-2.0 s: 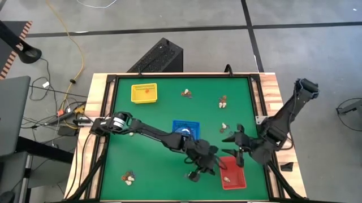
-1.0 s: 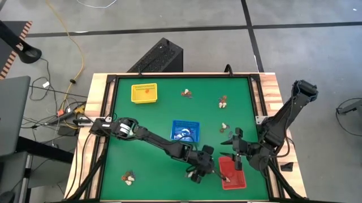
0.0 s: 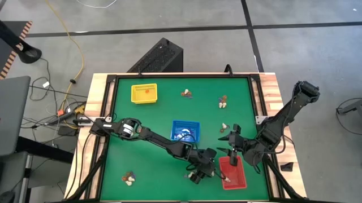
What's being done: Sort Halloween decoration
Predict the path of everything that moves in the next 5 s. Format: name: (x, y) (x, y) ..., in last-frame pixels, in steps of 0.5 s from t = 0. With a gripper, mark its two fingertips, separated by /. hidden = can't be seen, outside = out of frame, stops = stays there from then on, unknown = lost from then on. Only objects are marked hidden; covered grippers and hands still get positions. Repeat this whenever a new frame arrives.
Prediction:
white ghost figurine: (213, 173) (213, 174) (213, 173) hidden hidden (228, 165) (232, 170) (234, 173) stops
robot's left gripper: (215, 171)/(212, 177) (216, 173)/(212, 179) (215, 173)/(212, 178) (212, 171)/(211, 174) (225, 168)/(224, 171) (230, 164)/(228, 168) (228, 165)/(226, 172) (191, 142)/(189, 149) (174, 135)/(174, 141) (170, 131)/(170, 137) (170, 131)/(170, 137)
robot's right gripper: (217, 148)/(219, 140) (217, 148)/(218, 139) (216, 148)/(218, 139) (216, 148)/(218, 139) (219, 150)/(219, 141) (227, 139)/(227, 130) (225, 130)/(226, 121) (219, 133)/(221, 124) (232, 133)/(237, 128) (230, 132)/(236, 128) (230, 132)/(234, 130)

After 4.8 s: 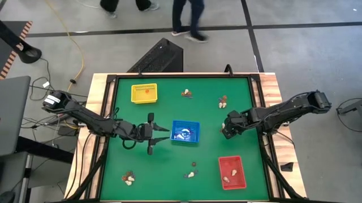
robot's left gripper: (170, 131)/(170, 137) (170, 131)/(170, 137) (170, 131)/(169, 137) (169, 131)/(169, 136) (168, 127)/(169, 132) (161, 122)/(162, 127) (159, 144)/(158, 149) (138, 168)/(137, 173) (131, 169)/(131, 174) stops
robot's right gripper: (229, 132)/(233, 130) (231, 132)/(233, 131) (232, 134)/(233, 133) (230, 132)/(230, 132) (194, 129)/(194, 129) (185, 130)/(186, 127) (194, 137)/(196, 132) (188, 132)/(189, 127) (184, 123)/(186, 119) (182, 120)/(184, 115) (182, 119)/(184, 115)

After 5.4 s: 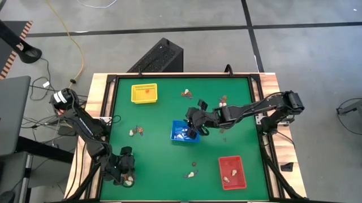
white ghost figurine: (221, 105) (221, 105) (221, 105) hidden hidden hidden hidden hidden (200, 135) (200, 142) (200, 142)
purple bat decoration: hidden (157, 145) (175, 128) (182, 129) stops
robot's left gripper: (135, 171)/(135, 171) (160, 143)/(160, 143) (175, 127)/(175, 127) (182, 127)/(182, 129) (171, 119)/(171, 123) (161, 119)/(161, 123) (159, 121)/(159, 125) stops
robot's right gripper: (184, 121)/(186, 117) (194, 128)/(195, 124) (198, 124)/(199, 120) (206, 117)/(208, 114) (215, 104)/(218, 102) (221, 103)/(227, 102) stops

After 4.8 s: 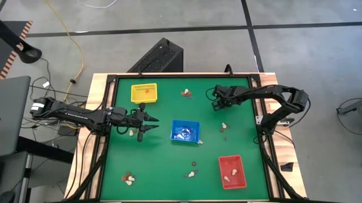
robot's right gripper: (222, 104)/(227, 102) (222, 106)/(226, 104) (222, 106)/(225, 105) (213, 121)/(216, 120) (222, 158)/(225, 156) (228, 167)/(232, 165) (228, 167)/(233, 164) (225, 141)/(230, 139) (225, 140)/(229, 138) (225, 140)/(227, 139) (215, 133)/(215, 133)

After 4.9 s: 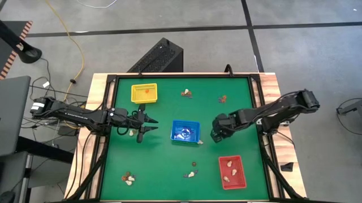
robot's left gripper: (158, 123)/(158, 127) (158, 123)/(158, 127) (158, 123)/(158, 127) (144, 122)/(146, 126) (136, 126)/(138, 130) (134, 128)/(137, 132) (135, 129)/(138, 134) (133, 131)/(135, 134) (137, 128)/(138, 131) (148, 99)/(150, 101) (144, 88)/(147, 90)
robot's right gripper: (220, 135)/(220, 135) (193, 128)/(193, 128) (190, 128)/(191, 126) (190, 127)/(190, 125) (192, 128)/(193, 125) (192, 128)/(192, 126) (192, 128)/(192, 126) (192, 128)/(192, 126) (192, 128)/(192, 126) (196, 121)/(196, 118) (201, 113)/(201, 111)

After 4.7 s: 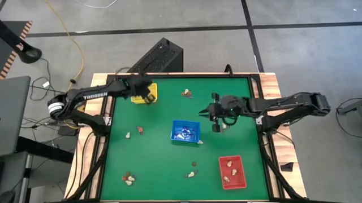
robot's left gripper: (147, 88)/(148, 90) (144, 89)/(147, 92) (155, 92)/(157, 97) (157, 114)/(158, 120) (145, 136)/(146, 142) (130, 163)/(130, 171) (132, 153)/(133, 160) (137, 134)/(138, 141) (143, 130)/(143, 136) stops

